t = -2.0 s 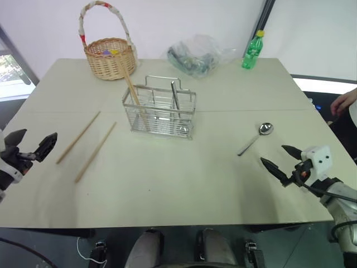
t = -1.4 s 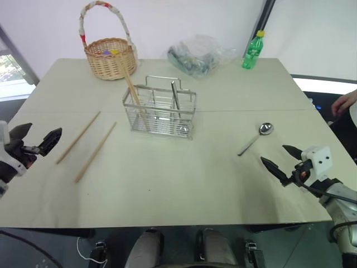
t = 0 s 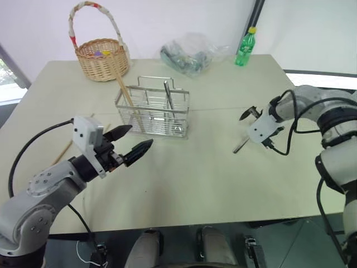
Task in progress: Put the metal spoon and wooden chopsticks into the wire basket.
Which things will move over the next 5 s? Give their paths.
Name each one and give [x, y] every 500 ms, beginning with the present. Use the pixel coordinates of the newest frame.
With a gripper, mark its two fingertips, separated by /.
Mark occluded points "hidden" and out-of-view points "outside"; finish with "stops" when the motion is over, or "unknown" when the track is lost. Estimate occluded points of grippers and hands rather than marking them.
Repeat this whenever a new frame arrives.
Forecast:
metal spoon: [250, 136] [250, 136] [245, 132] [233, 122] [208, 67] [180, 100] [175, 106] [176, 105] [179, 105] stops
wooden chopstick: [90, 155] [90, 155] hidden [90, 155] [90, 155] [90, 155] [90, 155] [91, 155] [94, 152] [96, 152] [100, 152]
left gripper: [132, 126]/[153, 140] [134, 123]/[155, 139] [135, 116]/[157, 134] [134, 107]/[156, 126] [130, 102]/[151, 121] [125, 99]/[147, 118] [87, 90]/[112, 104] [85, 122]/[106, 131] [90, 131]/[110, 140] [97, 132]/[115, 142] [108, 134]/[114, 138]
right gripper: [239, 120]/[258, 138] [241, 128]/[257, 140] [240, 130]/[245, 135] [228, 122]/[228, 125] [205, 71]/[202, 77] [185, 85]/[174, 98] [213, 61]/[207, 80] [225, 133]/[224, 156] [235, 137]/[229, 158] stops

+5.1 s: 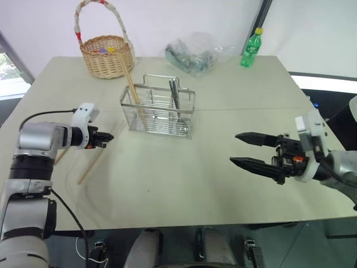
wooden chopstick: [100, 152] [85, 46] [120, 49] [142, 79] [139, 85] [139, 85] [138, 84] [138, 85] [138, 85] [139, 85] [141, 86]
wooden chopstick: [75, 138] [81, 135] [81, 135] [81, 135] [78, 137] [77, 137] [76, 137] [77, 138] [67, 82] [65, 13] [124, 42]
left gripper: [110, 135]/[114, 137] [73, 9]/[75, 12] [106, 9]/[110, 12] [122, 41]/[135, 42] [67, 39]/[94, 45] [39, 96]/[66, 105] [57, 124]/[76, 130] [76, 132]/[82, 135] [64, 76]/[68, 78] [57, 5]/[61, 5] [121, 29]/[124, 31]
right gripper: [235, 136]/[229, 159] [239, 132]/[233, 154] [239, 131]/[232, 152] [242, 127]/[233, 147] [238, 120]/[231, 140] [232, 110]/[226, 132] [231, 107]/[225, 129] [232, 106]/[227, 128] [234, 106]/[227, 128] [234, 108]/[227, 130] [238, 112]/[229, 132]

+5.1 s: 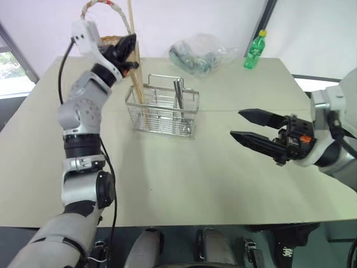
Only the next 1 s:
wooden chopstick: [136, 47] [136, 69] [134, 86]
left gripper: [133, 34]/[136, 36] [125, 44]/[138, 50] [111, 43]/[136, 53]

